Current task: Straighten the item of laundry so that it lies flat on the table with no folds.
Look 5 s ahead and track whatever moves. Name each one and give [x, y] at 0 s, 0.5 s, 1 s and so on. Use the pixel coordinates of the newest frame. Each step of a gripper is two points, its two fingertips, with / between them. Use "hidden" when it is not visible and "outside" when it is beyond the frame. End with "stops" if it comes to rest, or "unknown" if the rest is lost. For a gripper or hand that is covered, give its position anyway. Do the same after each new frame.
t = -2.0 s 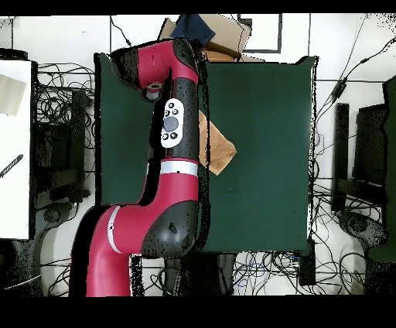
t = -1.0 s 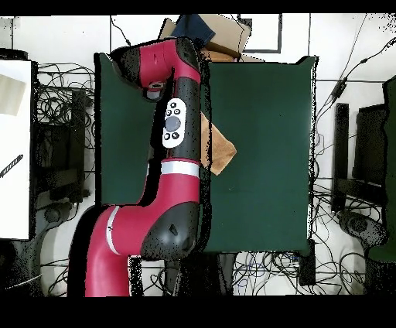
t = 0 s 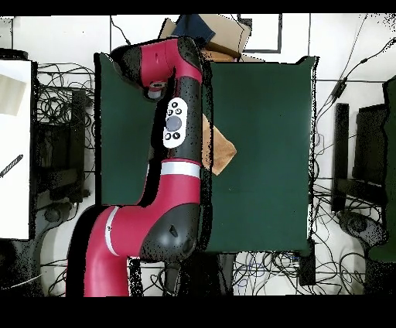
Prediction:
gripper: [184, 97]/[185, 97] [180, 99]/[190, 99] [180, 99]/[190, 99] [180, 100]/[190, 100] [180, 101]/[191, 100] [180, 102]/[191, 102] [181, 103]/[191, 102] [181, 102]/[192, 102] [182, 100]/[192, 100] [186, 100]/[196, 100] [186, 100]/[197, 100]

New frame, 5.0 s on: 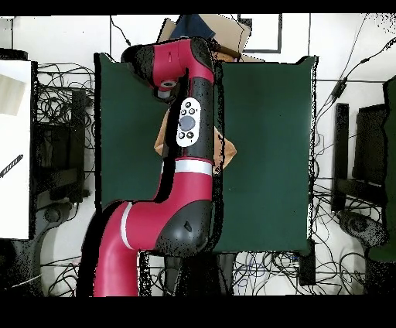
gripper: [186, 100]/[197, 100] [185, 99]/[196, 99] [186, 99]/[197, 99] [188, 101]/[198, 101] [190, 104]/[201, 104] [190, 104]/[200, 104] [184, 104]/[195, 104] [184, 107]/[195, 107] [185, 110]/[195, 110] stops

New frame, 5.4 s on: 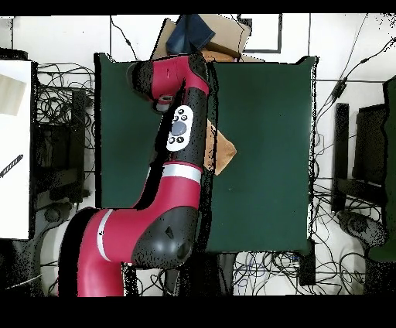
gripper: [185, 110]/[196, 110] [186, 111]/[196, 111] [187, 114]/[197, 114] [187, 114]/[197, 115] [189, 113]/[196, 113] [193, 113]/[193, 113] [192, 113]/[192, 113] [195, 115]/[195, 115] [201, 114]/[201, 114] [208, 116]/[208, 116] [211, 119]/[211, 119]

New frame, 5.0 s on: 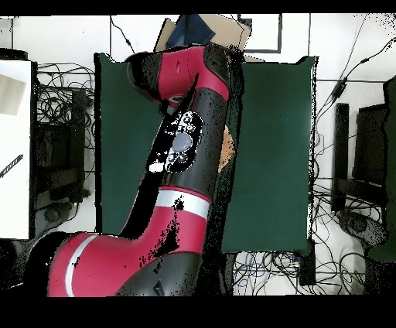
orange towel: [196, 139] [195, 140] [201, 137] [210, 133] [212, 134] [212, 134] [212, 133] [214, 130] [215, 127] [215, 124] [217, 122]
gripper: [211, 118]/[211, 118] [213, 122]/[213, 122] [222, 131]/[222, 131] [246, 129]/[246, 129] [247, 133]/[247, 133] [246, 134]/[246, 134] [243, 130]/[243, 130] [252, 122]/[252, 122] [254, 111]/[254, 111] [255, 104]/[255, 104] [257, 99]/[257, 99]

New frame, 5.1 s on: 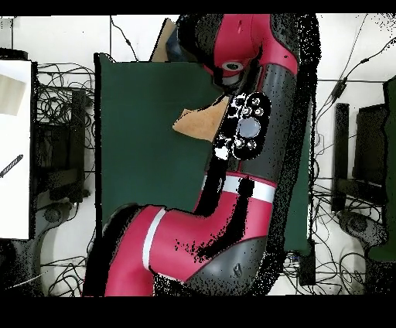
orange towel: [217, 122] [231, 115] [238, 114] [238, 120] [246, 129] [248, 131] [248, 132] [251, 131] [261, 130] [262, 131] [245, 134]
gripper: [257, 99]/[257, 99] [273, 89]/[273, 89] [289, 88]/[289, 88] [287, 107]/[287, 107] [292, 129]/[292, 129] [295, 131]/[295, 131] [294, 132]/[294, 132] [295, 132]/[295, 132] [306, 123]/[306, 123] [319, 127]/[319, 127] [323, 126]/[323, 126]

